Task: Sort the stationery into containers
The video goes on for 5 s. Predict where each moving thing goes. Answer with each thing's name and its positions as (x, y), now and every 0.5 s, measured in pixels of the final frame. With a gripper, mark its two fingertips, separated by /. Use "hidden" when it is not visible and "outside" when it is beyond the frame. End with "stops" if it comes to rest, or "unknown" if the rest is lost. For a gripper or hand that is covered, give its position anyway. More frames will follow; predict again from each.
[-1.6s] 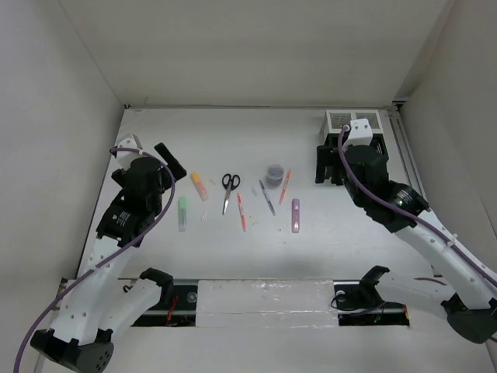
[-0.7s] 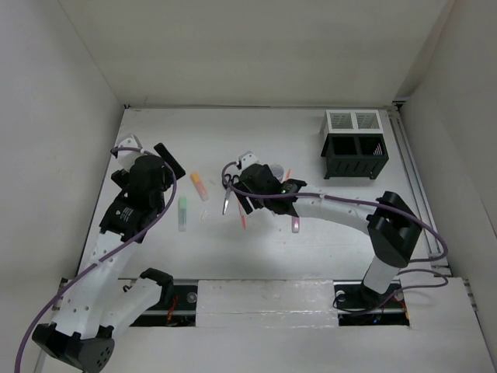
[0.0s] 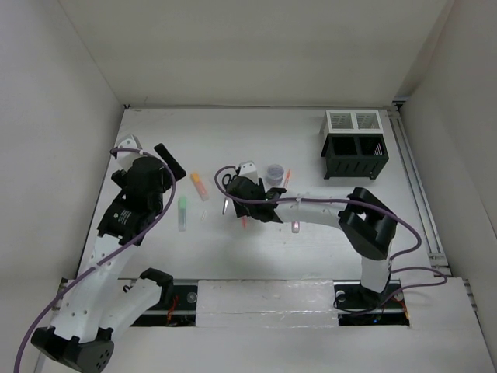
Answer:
red pen: (241, 211) (241, 211) (242, 210) (253, 204) (272, 194) (324, 183) (341, 184) (344, 189) stops
robot's left gripper: (146, 178)/(174, 161) (146, 178)/(174, 161) (146, 178)/(174, 161) (145, 178)/(174, 161) (156, 177)/(183, 161) (232, 188)/(258, 177) (242, 189)/(260, 178) (242, 196)/(255, 188) (245, 195)/(257, 187) stops
robot's right gripper: (241, 206)/(256, 201) (239, 211)/(252, 206) (240, 211)/(247, 209) (243, 210)/(243, 210) (267, 196)/(267, 196) (327, 178)/(327, 178) (340, 183)/(340, 183) (344, 188)/(344, 188) stops

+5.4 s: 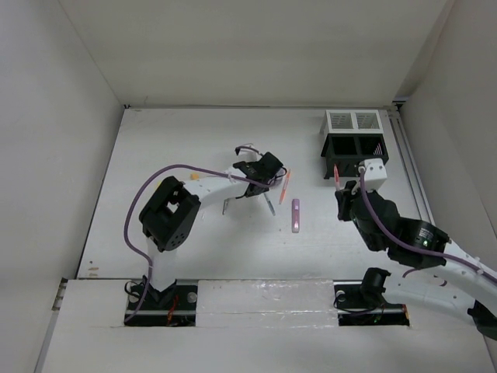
red pen: (339, 193) (333, 194) (331, 194) (330, 194) (330, 194) (324, 194) (310, 193) (278, 191) (256, 199) (252, 204) (244, 200)
short clear pen cap: hidden hidden hidden hidden hidden hidden hidden (237, 156) (229, 163) (224, 166) (225, 165)
robot's left gripper: (242, 191)/(256, 187) (252, 186)/(265, 187) (250, 187)/(261, 188) (251, 192)/(260, 193) (252, 191)/(259, 192) (257, 192)/(258, 192) (250, 184)/(251, 184) (235, 153)/(236, 153) (228, 162)/(229, 162) (223, 164)/(224, 165) (224, 161)/(225, 162)
robot's right gripper: (338, 190)/(338, 190) (332, 191)/(332, 191) (331, 192)/(331, 192) (330, 192)/(330, 192) (330, 192)/(330, 192) (330, 192)/(330, 192) (311, 189)/(311, 189) (276, 192)/(276, 191) (253, 199)/(253, 199) (251, 203)/(251, 203) (239, 201)/(239, 201)

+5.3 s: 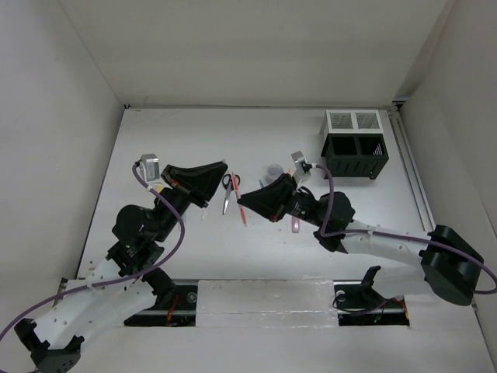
red pen: (239, 198) (234, 205) (234, 204) (233, 201) (234, 199) (233, 196) stops
robot's right gripper: (238, 198)/(238, 198) (232, 204)/(232, 204) (232, 201)/(232, 201) (232, 199)/(232, 199) (232, 196)/(232, 196) (233, 195)/(233, 195) (231, 191)/(231, 191) stops

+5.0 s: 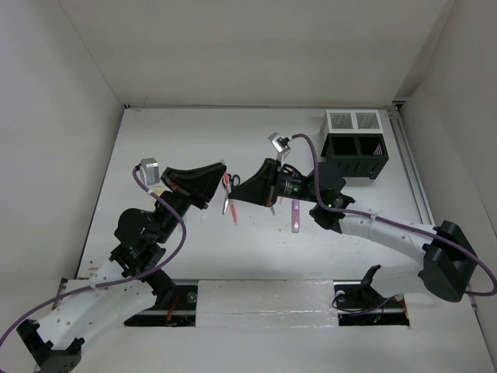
red pen: (231, 197) (228, 194) (245, 161) (299, 112) (340, 96) (363, 100) (374, 104) (373, 110) (370, 117) (364, 124) (360, 127)
short clear pen cap: (224, 165) hidden (258, 110) (300, 89) (343, 74) (366, 79) (378, 83) (376, 89) (373, 97) (364, 106) (357, 110)
robot's left gripper: (224, 164)/(225, 165) (220, 157)/(229, 161) (198, 136)/(220, 140) (185, 167)/(213, 163) (174, 179)/(203, 176) (179, 179)/(208, 178) stops
robot's right gripper: (229, 191)/(229, 191) (225, 189)/(225, 189) (228, 172)/(228, 172) (296, 113)/(296, 113) (341, 92)/(341, 92) (360, 97)/(360, 97) (375, 102)/(375, 102) (372, 106)/(372, 106) (368, 116)/(368, 116) (366, 118)/(369, 118) (364, 119)/(370, 120)

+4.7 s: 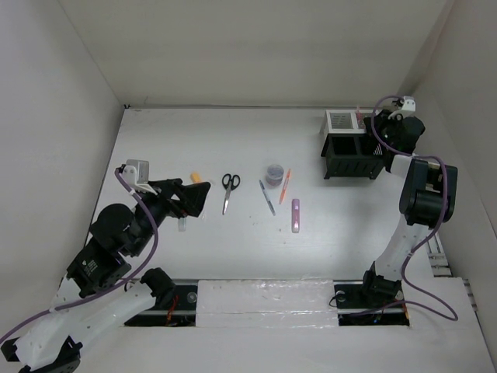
blue pen: (267, 197) (267, 197) (267, 197) (267, 197) (267, 197) (267, 197) (267, 197) (267, 197) (266, 198) (268, 201) (275, 184)
robot's left gripper: (182, 178)/(209, 182) (179, 178)/(207, 180) (183, 181)/(212, 171) (204, 194)/(231, 182) (194, 198)/(222, 185) (180, 191)/(211, 182) (175, 192)/(207, 185) (176, 192)/(208, 186) (175, 192)/(207, 185) (180, 193)/(212, 186) (187, 206)/(214, 194)
robot's right gripper: (365, 118)/(369, 119) (364, 115)/(373, 116) (318, 103)/(341, 98) (280, 147)/(305, 137) (266, 197)/(285, 185) (255, 199)/(269, 190) (257, 196)/(272, 187) (259, 198)/(270, 192) (262, 198)/(265, 196) (267, 202)/(267, 202) (274, 180)/(274, 180)

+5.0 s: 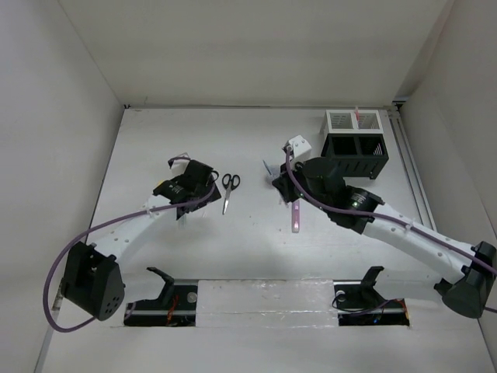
blue pen: (276, 183) (276, 191) (275, 197) (275, 198) (276, 199) (276, 198) (276, 198) (276, 198) (275, 200) (267, 207) (237, 211)
long clear pen cap: (204, 214) (204, 214) (204, 214) (204, 214) (204, 214) (207, 214) (209, 214) (210, 213) (210, 213) hidden (220, 162)
robot's left gripper: (186, 206)/(213, 195) (191, 194)/(220, 191) (193, 207)/(220, 205) (197, 214)/(216, 213) (201, 216)/(214, 215) (206, 215)/(213, 215) (208, 214)/(213, 214) (210, 214)/(212, 214) (210, 213)/(212, 213) (215, 163)/(217, 163) (222, 163)/(223, 163)
robot's right gripper: (274, 181)/(274, 181) (275, 190)/(276, 190) (275, 196)/(275, 196) (273, 195)/(273, 195) (274, 198)/(275, 198) (275, 197)/(275, 197) (275, 197)/(275, 197) (275, 197)/(275, 197) (273, 198)/(273, 198) (265, 203)/(265, 203) (235, 209)/(235, 209)

